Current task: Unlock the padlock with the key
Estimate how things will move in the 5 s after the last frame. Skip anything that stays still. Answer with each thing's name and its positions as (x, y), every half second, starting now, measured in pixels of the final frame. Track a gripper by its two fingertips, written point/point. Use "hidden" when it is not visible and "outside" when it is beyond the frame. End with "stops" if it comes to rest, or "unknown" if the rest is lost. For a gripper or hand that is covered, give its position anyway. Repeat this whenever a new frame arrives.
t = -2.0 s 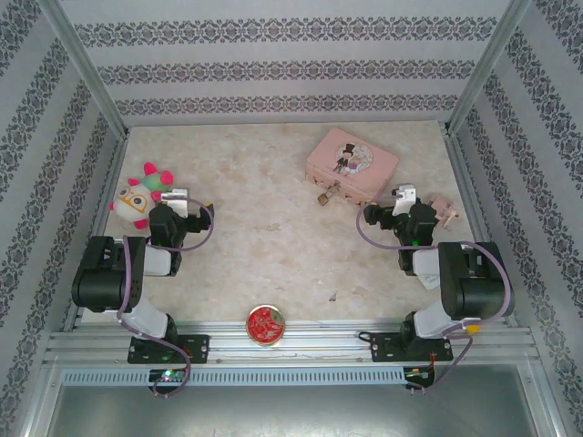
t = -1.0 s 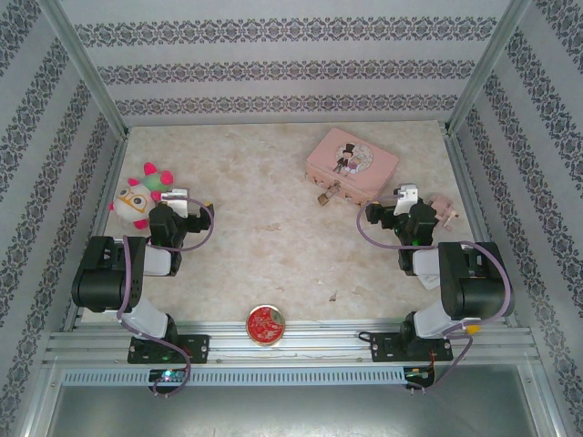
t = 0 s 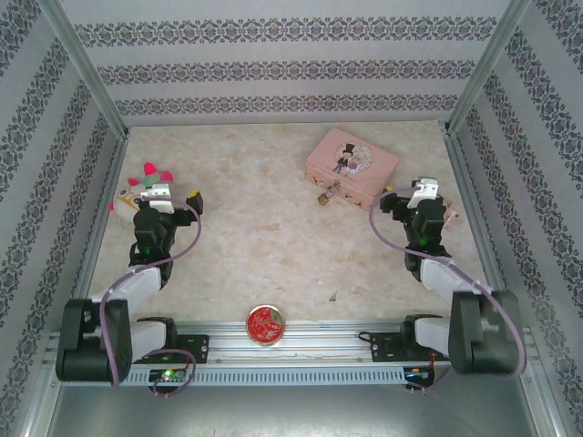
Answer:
pink tin box: (352, 168) (352, 168) (352, 168) (352, 168) (352, 168) (352, 168) (350, 166) (347, 163) (342, 162) (297, 181) (286, 188)
brass padlock: (327, 195) (327, 195) (327, 195) (327, 195) (327, 195) (327, 195) (326, 194) (326, 193) (324, 193) (305, 216) (302, 218)
robot's left gripper: (161, 192)/(193, 191) (212, 208)/(239, 209) (283, 253)/(300, 276) (308, 267)/(316, 292) (307, 184)/(332, 201) (304, 160)/(330, 167) (304, 148)/(329, 154) (300, 140)/(324, 144) (305, 149)/(318, 151) (258, 188)/(272, 186) (247, 206)/(273, 199)
robot's right gripper: (391, 188)/(423, 193) (388, 193)/(421, 204) (382, 203)/(414, 216) (371, 198)/(402, 209) (376, 174)/(404, 189) (368, 170)/(390, 183) (363, 170)/(383, 182) (363, 170)/(383, 182) (357, 166)/(376, 176) (316, 175)/(335, 180) (309, 176)/(336, 181)

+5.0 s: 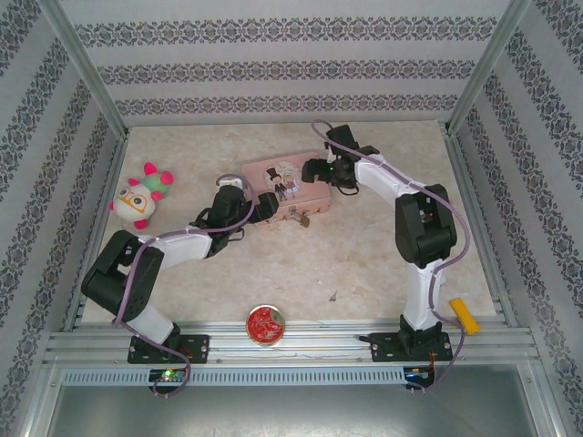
robot's left gripper: (247, 205)/(272, 199) (221, 192)/(249, 184) (209, 203)/(238, 194) (214, 202)/(242, 194) (215, 202)/(243, 194) (214, 202)/(242, 194) (214, 202)/(242, 194) (214, 202)/(242, 194) (211, 200)/(239, 192) (216, 191)/(244, 189) (254, 192)/(270, 199)
robot's right gripper: (309, 176)/(337, 181) (338, 217)/(365, 218) (327, 289)/(347, 291) (332, 294)/(344, 298) (331, 298)/(340, 301) (332, 301)/(339, 303) (334, 301)/(340, 303) (336, 299)/(338, 300) (334, 284)/(334, 284) (322, 243)/(322, 243) (307, 227)/(307, 227)

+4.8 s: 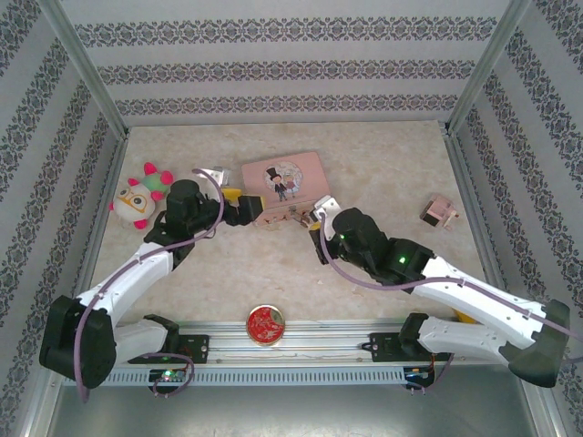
small metal key: hidden (297, 216) (292, 214) (293, 214) (292, 215) hidden hidden (281, 237) (282, 239) (283, 239) (287, 237)
robot's left gripper: (241, 192)/(263, 198) (263, 197)/(272, 201) (281, 207)/(285, 211) (290, 205)/(291, 206) (285, 208)/(285, 208) (282, 205)/(282, 205) (285, 215)/(286, 215) (282, 224)/(282, 225) (285, 234)/(285, 235) (284, 232)/(284, 232) (289, 228)/(289, 229)
robot's right gripper: (313, 229)/(313, 228) (302, 220)/(302, 219) (297, 217)/(297, 217) (295, 216)/(296, 216) (304, 212)/(315, 204) (302, 215)/(311, 206) (299, 219)/(308, 208) (298, 224)/(304, 214) (287, 229)/(289, 223) (289, 231)/(291, 223) (293, 236)/(295, 225)

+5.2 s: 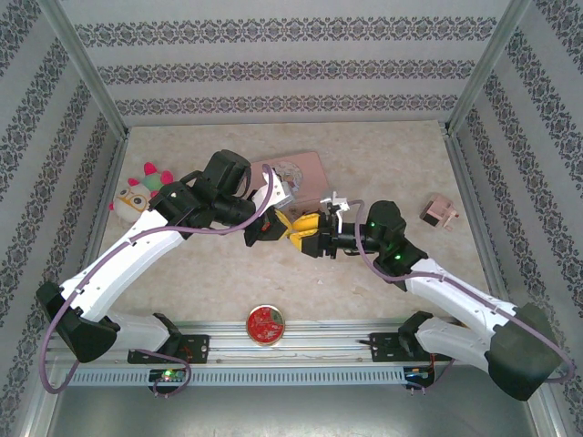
small metal key: (288, 236) (288, 236) hidden hidden hidden (304, 214) (327, 218) (349, 222) (353, 223) stops
robot's left gripper: (290, 229)/(290, 229) (290, 230)/(290, 230) (290, 228)/(290, 228) (289, 225)/(289, 226) (288, 224)/(288, 224) (263, 186)/(288, 207) (257, 195)/(289, 196) (267, 224)/(298, 219) (274, 215)/(304, 211) (263, 222)/(287, 220) (279, 222)/(300, 222)
robot's right gripper: (290, 237)/(293, 227) (288, 237)/(290, 228) (286, 237)/(287, 229) (286, 235)/(287, 231) (287, 233)/(287, 233) (309, 216)/(309, 216) (346, 222)/(346, 222) (354, 230)/(354, 230) stops

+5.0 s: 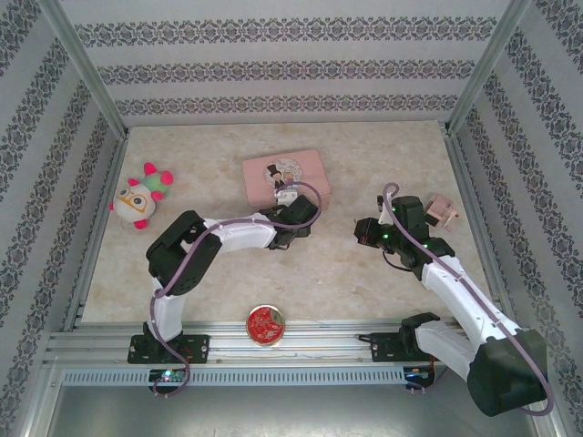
small metal key: (354, 221) (354, 221) (354, 220) (353, 223) (334, 234) (320, 238) (311, 237) (308, 235) stops
robot's left gripper: (279, 222)/(300, 222) (281, 222)/(297, 223) (282, 220)/(294, 221) (286, 219)/(295, 220) (291, 225)/(299, 223) (295, 225)/(302, 222) (297, 223)/(305, 220) stops
robot's right gripper: (355, 228)/(356, 228) (355, 228)/(355, 228) (354, 226)/(355, 226) (354, 226)/(355, 226) (336, 242)/(337, 242) (319, 245)/(319, 244) (312, 244)/(313, 244) (308, 240)/(308, 240) stops

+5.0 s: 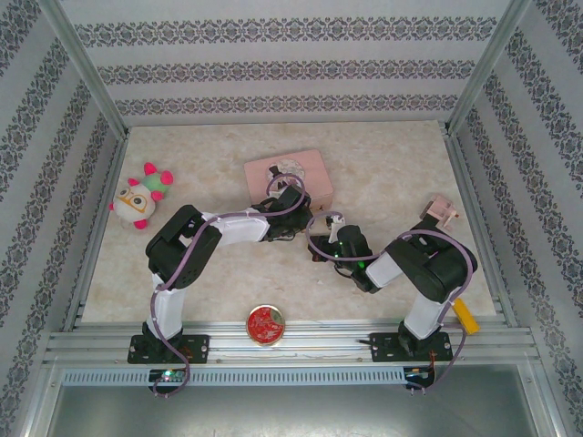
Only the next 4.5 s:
small metal key: (308, 233) (307, 230) (308, 227) (307, 226) (307, 225) (306, 224) stops
robot's right gripper: (309, 239)/(309, 239) (308, 235)/(308, 235) (309, 231)/(309, 231) (308, 229)/(309, 229) (308, 228)/(308, 228) (308, 227)/(308, 227) (307, 227)/(307, 227) (307, 226)/(307, 226) (309, 224)/(309, 224) (308, 219)/(309, 219)

